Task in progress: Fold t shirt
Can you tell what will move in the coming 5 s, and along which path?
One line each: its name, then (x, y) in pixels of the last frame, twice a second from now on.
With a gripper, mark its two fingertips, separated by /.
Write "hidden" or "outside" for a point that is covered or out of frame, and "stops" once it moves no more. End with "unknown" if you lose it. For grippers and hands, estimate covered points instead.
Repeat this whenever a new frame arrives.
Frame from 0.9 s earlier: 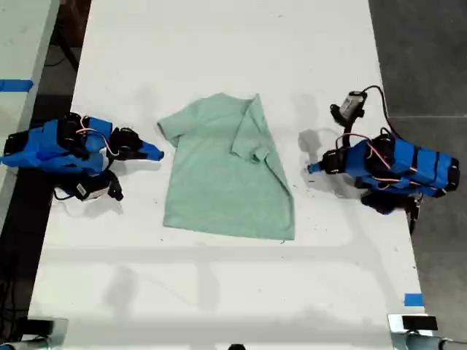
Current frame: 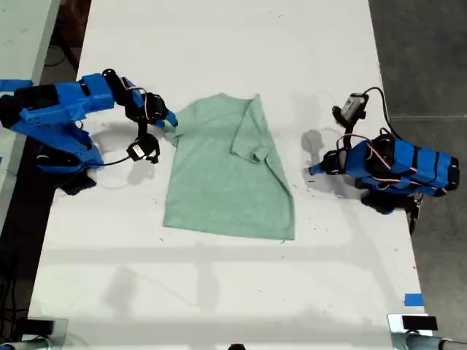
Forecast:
robot's left gripper: (170, 122)/(176, 121) (167, 124)/(173, 123) (170, 133)/(170, 133) (211, 131)/(211, 131) (225, 142)/(229, 143) (204, 113)/(204, 113) (163, 140)/(163, 140) stops

